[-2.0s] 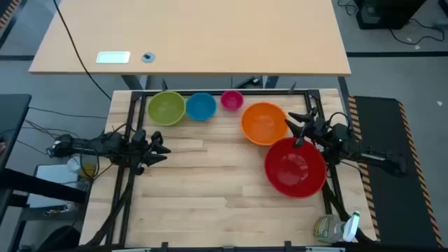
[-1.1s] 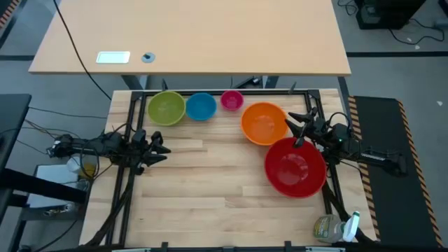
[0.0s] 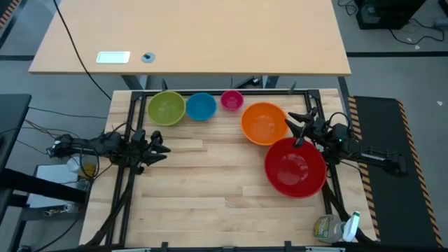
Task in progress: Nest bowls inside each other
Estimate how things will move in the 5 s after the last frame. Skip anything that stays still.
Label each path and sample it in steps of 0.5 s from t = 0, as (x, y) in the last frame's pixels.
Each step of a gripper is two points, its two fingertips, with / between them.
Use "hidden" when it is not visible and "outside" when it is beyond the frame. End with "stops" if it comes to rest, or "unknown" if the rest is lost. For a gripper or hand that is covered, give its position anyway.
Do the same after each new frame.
orange bowl: (265, 123) (265, 123) (265, 123) (265, 123) (265, 123) (264, 123) (265, 122) (255, 112) (257, 118) (277, 127) (272, 140)
robot's left gripper: (170, 150)/(166, 156) (169, 127)/(169, 132) (183, 124)/(184, 129) (215, 123)/(216, 131) (234, 137)/(232, 144) (243, 130)/(241, 137) (248, 128)/(245, 134) (241, 129)/(241, 130) (241, 134)/(241, 134) (256, 144)/(256, 144) (265, 168)/(265, 168)
robot's right gripper: (285, 119)/(289, 113) (287, 118)/(290, 111) (289, 118)/(292, 112) (284, 117)/(287, 112) (280, 126)/(284, 121) (280, 125)/(282, 120) (272, 125)/(273, 119) (269, 123)/(269, 117) (272, 119)/(273, 110) (285, 105)/(285, 96) (276, 108)/(276, 100)

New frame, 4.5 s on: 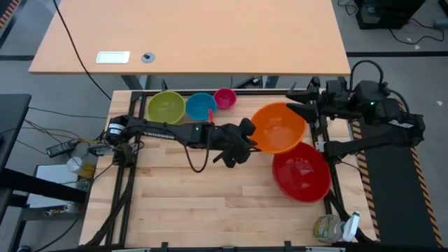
red bowl: (302, 172) (288, 167) (274, 163) (265, 160) stops
orange bowl: (277, 127) (272, 140) (268, 152) (264, 159) stops
green bowl: (167, 108) (167, 108) (167, 108) (167, 108) (167, 108) (167, 108) (167, 108) (164, 105) (182, 110) (237, 134) (260, 152)
robot's left gripper: (256, 144)/(256, 144) (265, 168)/(265, 168) (253, 171)/(250, 174) (252, 165)/(247, 171) (222, 136)/(221, 144) (181, 115)/(184, 121) (173, 115)/(177, 124) (171, 121)/(173, 124) (178, 112)/(178, 112) (233, 146)/(233, 147) (243, 165)/(243, 165)
robot's right gripper: (285, 105)/(285, 96) (276, 108)/(276, 100) (274, 112)/(274, 104) (273, 112)/(273, 104) (267, 120)/(269, 112) (262, 126)/(264, 118) (261, 125)/(264, 117) (261, 124)/(263, 116) (261, 124)/(263, 116) (263, 123)/(266, 115) (265, 121)/(268, 113)

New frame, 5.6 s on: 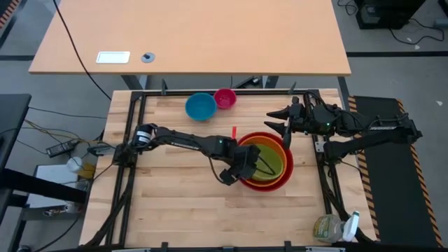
blue bowl: (201, 106) (201, 106) (201, 106) (201, 106) (200, 106) (206, 107) (241, 127) (254, 147) (261, 159) stops
robot's left gripper: (251, 166)/(246, 172) (239, 161)/(232, 170) (215, 135)/(213, 142) (205, 113)/(205, 120) (202, 116)/(202, 123) (201, 116)/(201, 116) (240, 146)/(240, 146) (247, 169)/(247, 169) (257, 165)/(252, 172) (235, 131)/(232, 140) (223, 103)/(222, 110)

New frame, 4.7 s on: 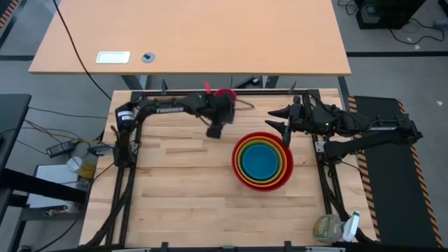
small pink bowl: (225, 99) (225, 99) (223, 98) (221, 97) (223, 94) (253, 113) (263, 158) (262, 161) (260, 163) stops
robot's left gripper: (226, 118)/(224, 126) (222, 101)/(221, 108) (222, 100)/(220, 107) (219, 104)/(217, 109) (222, 106)/(222, 106) (249, 123)/(249, 124) (257, 168)/(256, 168) (256, 166)/(256, 167) (258, 163)/(253, 170) (248, 155)/(243, 163) (227, 149)/(225, 156)

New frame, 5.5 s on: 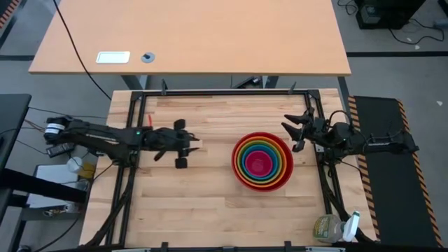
robot's left gripper: (200, 140)/(200, 147) (184, 138)/(185, 145) (176, 136)/(178, 143) (181, 150)/(181, 157) (174, 158)/(172, 165) (169, 176)/(165, 183) stops
robot's right gripper: (281, 123)/(284, 116) (284, 127)/(287, 120) (282, 130)/(285, 123) stops

